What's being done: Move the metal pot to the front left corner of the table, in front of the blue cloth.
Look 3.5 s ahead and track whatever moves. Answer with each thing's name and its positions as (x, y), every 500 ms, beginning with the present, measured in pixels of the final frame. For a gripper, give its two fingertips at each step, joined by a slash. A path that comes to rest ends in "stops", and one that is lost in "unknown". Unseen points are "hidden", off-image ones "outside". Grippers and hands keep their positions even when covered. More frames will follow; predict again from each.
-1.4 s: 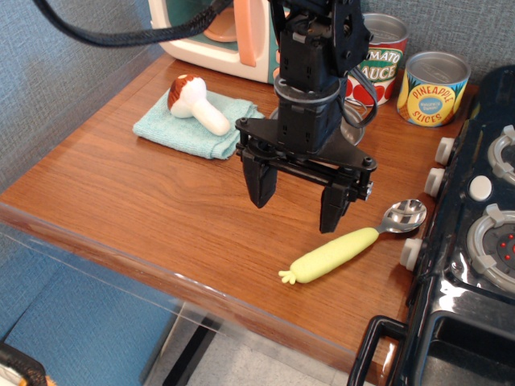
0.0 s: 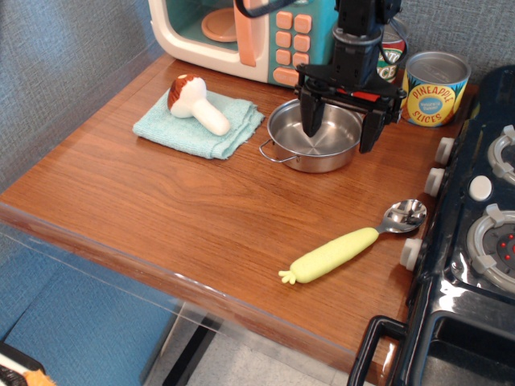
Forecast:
metal pot: (314, 135) (303, 133) (297, 134) (247, 127) (141, 145) (95, 162) (95, 171) (94, 178)
black robot gripper: (310, 136)/(365, 153) (319, 150)/(349, 162) (329, 154)/(342, 163) (287, 129)/(298, 136) (181, 145)/(194, 151) (134, 163)/(154, 167) (131, 172)/(161, 176) (130, 174)/(176, 177)

